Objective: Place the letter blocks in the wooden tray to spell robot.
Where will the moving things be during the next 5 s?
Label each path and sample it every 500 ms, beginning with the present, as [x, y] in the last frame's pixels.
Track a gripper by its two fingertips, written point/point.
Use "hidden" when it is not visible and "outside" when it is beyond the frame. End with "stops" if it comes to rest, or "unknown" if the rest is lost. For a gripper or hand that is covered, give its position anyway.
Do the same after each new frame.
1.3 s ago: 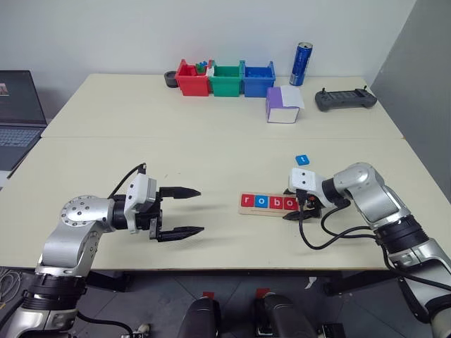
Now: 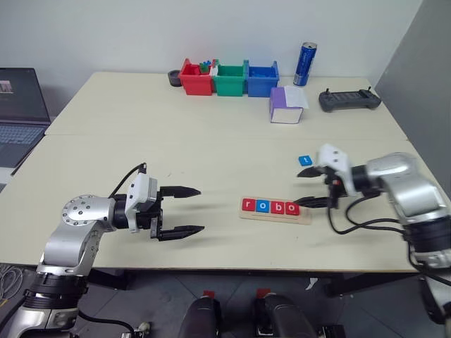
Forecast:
blue letter t block: [302, 160] [302, 160] [302, 160] [302, 160] [302, 160] [302, 160] [301, 160] [299, 159] [305, 159] [322, 162] [341, 175]
red letter o block: [291, 208] [291, 208] [291, 208] [289, 208] [285, 207] stops
right gripper: [297, 175]/[293, 202] [308, 199]/[306, 210] [300, 206]/[300, 208] [301, 198]/[301, 200] [303, 185]/[304, 187] [305, 173]/[306, 174] [308, 148]/[295, 156] [304, 153]/[295, 160] [307, 155]/[299, 162] [325, 159]/[316, 165] [344, 171]/[335, 179]

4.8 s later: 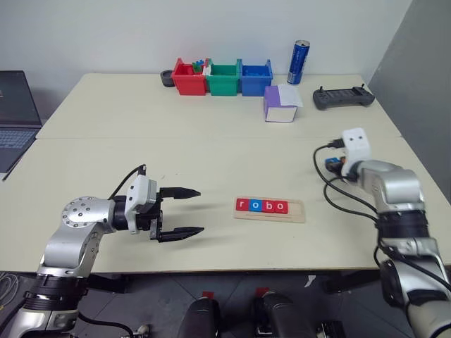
blue letter t block: [333, 163] [342, 181] [344, 191] [345, 199] [345, 199] [344, 202] [309, 195] [299, 205] [297, 207] stops
right gripper: [335, 161]/[326, 167] [346, 172]/[337, 184] [349, 174]/[339, 193] [349, 179]/[340, 204] [345, 186]/[342, 209] [342, 196]/[342, 208] [307, 188]/[308, 202] [296, 198]/[297, 212] [295, 200]/[295, 214] [296, 189]/[296, 209] [297, 178]/[296, 204]

